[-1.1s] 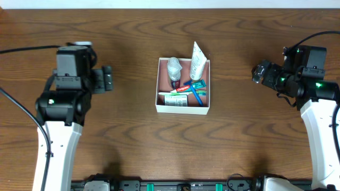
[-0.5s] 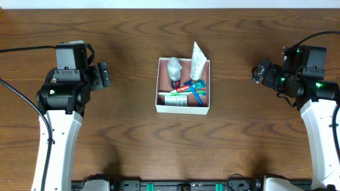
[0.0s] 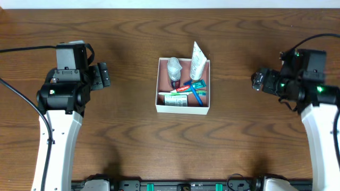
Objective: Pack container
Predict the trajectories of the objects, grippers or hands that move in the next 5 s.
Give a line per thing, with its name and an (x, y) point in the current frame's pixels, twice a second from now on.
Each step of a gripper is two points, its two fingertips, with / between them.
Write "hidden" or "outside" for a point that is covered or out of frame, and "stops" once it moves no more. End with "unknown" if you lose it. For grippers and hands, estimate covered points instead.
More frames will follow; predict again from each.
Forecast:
robot's left gripper: (69, 75)/(100, 70) (69, 75)/(100, 70) (69, 75)/(100, 70) (69, 75)/(100, 70) (69, 75)/(100, 70) (67, 74)/(99, 70) (61, 90)/(95, 84) (78, 114)/(108, 112) (86, 122)/(114, 120) stops
robot's right gripper: (253, 76)/(278, 83) (247, 105)/(277, 99) (241, 122)/(268, 117) stops

